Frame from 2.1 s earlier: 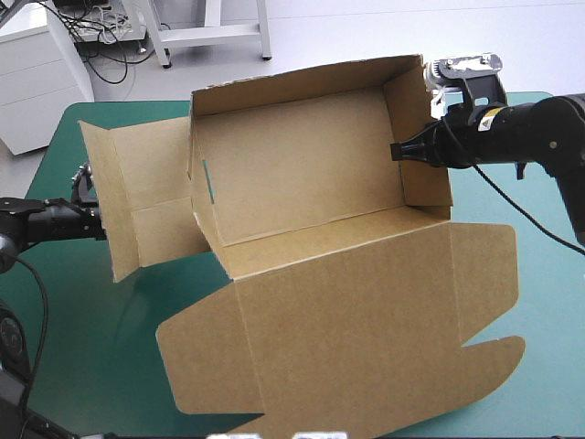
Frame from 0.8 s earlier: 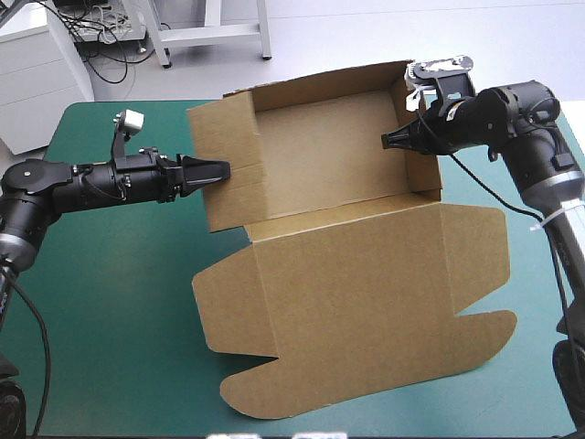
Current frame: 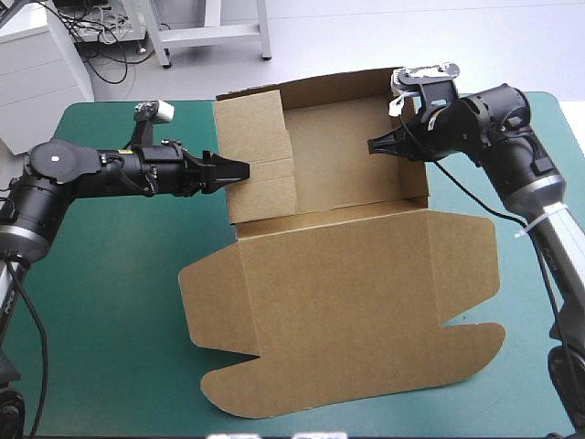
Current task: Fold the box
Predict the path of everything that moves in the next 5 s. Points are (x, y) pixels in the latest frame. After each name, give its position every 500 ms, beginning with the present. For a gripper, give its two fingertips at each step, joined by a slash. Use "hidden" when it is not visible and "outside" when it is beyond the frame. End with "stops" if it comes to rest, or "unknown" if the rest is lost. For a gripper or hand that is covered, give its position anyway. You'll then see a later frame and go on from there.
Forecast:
brown cardboard box: (336, 249) (333, 249) (330, 253) (332, 254) (329, 259) (324, 276) (321, 286) stops
left gripper: (250, 167)/(250, 175) (253, 170)/(251, 177) (250, 167)/(244, 174) (247, 173)/(229, 178) (239, 180)/(220, 183) (248, 186)/(234, 187) (257, 192)/(241, 192) (267, 200)/(239, 198) (266, 170)/(233, 169) (231, 102)/(204, 108) (162, 206)/(149, 230)
right gripper: (400, 152)/(412, 150) (398, 154)/(410, 152) (392, 157)/(404, 155) (392, 158)/(404, 156) (394, 166)/(405, 164) (396, 186)/(407, 185) (393, 202)/(410, 200) (382, 211)/(414, 208) (376, 185)/(423, 184) (401, 168)/(448, 165) (394, 173)/(442, 172)

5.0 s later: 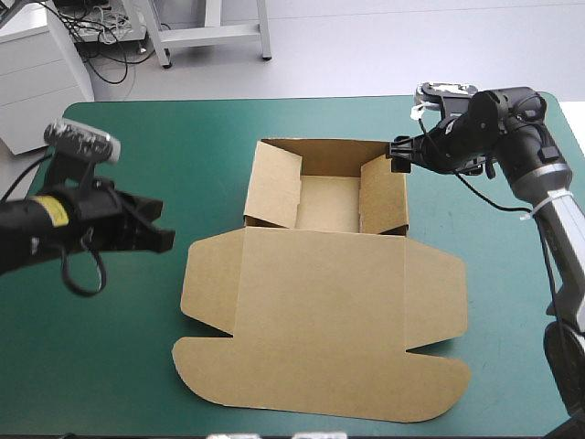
brown cardboard box: (323, 286) (323, 286) (324, 286) (364, 273) (429, 250) (494, 227) (514, 239) (509, 249) stops
left gripper: (163, 203)/(149, 228) (154, 253)/(141, 272) (144, 303)/(134, 317) (140, 322)/(130, 334) (138, 322)/(128, 334) (137, 321)/(127, 333) (134, 331)/(124, 342) (131, 335)/(121, 347) (129, 331)/(119, 343) (121, 329)/(118, 338) (110, 330)/(117, 334)
right gripper: (394, 172)/(442, 171) (393, 186)/(429, 184) (392, 199)/(416, 198) (431, 194)/(447, 193) (496, 176)/(505, 177) (561, 158)/(563, 161) (583, 175)/(583, 178) (580, 187)/(583, 196) (582, 147)/(583, 162) (542, 173)/(556, 183) (479, 242)/(514, 243)

